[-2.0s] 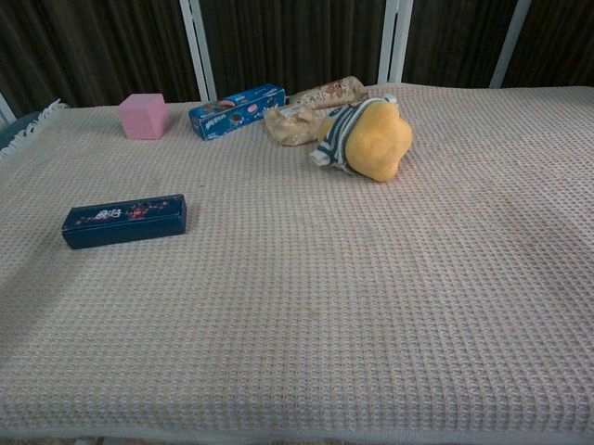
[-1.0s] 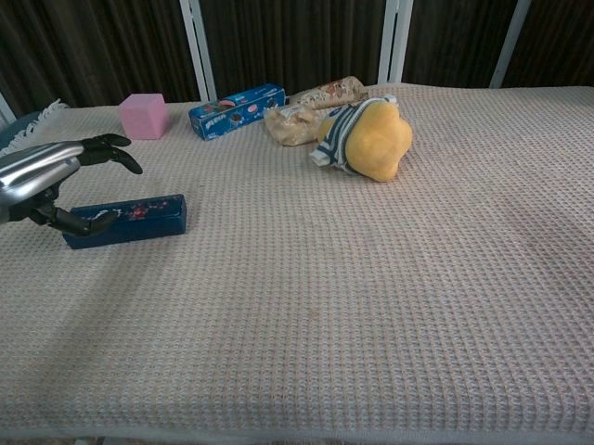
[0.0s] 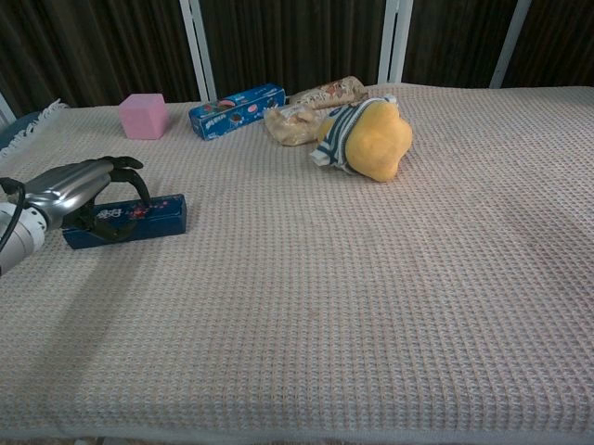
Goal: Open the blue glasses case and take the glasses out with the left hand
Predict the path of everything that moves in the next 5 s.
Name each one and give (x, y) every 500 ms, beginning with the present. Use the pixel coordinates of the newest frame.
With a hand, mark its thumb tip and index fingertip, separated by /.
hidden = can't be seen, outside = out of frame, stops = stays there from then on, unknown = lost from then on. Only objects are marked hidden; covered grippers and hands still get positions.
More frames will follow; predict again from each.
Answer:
blue glasses case: (125, 221) (123, 221) (120, 216) (123, 216) (127, 208) (129, 209) (126, 213) (115, 220) (78, 248) (55, 285) (94, 302)
left robot hand: (135, 222)/(148, 205) (133, 221)/(144, 206) (124, 215)/(131, 204) (130, 198)/(135, 192) (141, 177)/(150, 164) (129, 173)/(147, 149) (76, 200)/(100, 203) (47, 221)/(68, 228) (13, 279)/(42, 271) (46, 314)/(82, 307) (120, 291)/(158, 275)

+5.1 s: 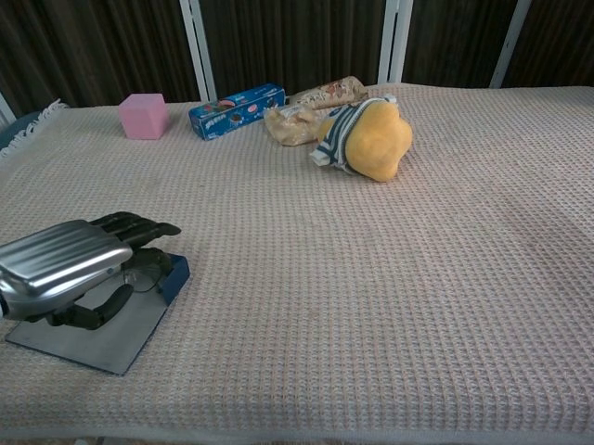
blue glasses case: (100, 304) (126, 288) (127, 287) (127, 287) (127, 287) (127, 287) (126, 287) (128, 274) (129, 247) (131, 234) (122, 207)
thin-framed glasses: (117, 272) (124, 262) (124, 261) (124, 261) (124, 261) (125, 261) (127, 261) (129, 246) (127, 230) (127, 277) (127, 296)
left robot hand: (130, 287)/(168, 271) (141, 258)/(182, 243) (135, 242)/(170, 205) (128, 239)/(152, 216) (129, 244)/(149, 225) (130, 244)/(148, 230) (132, 244)/(148, 231) (135, 230)/(150, 218) (131, 202)/(146, 188) (131, 191)/(145, 178) (116, 166)/(128, 152)

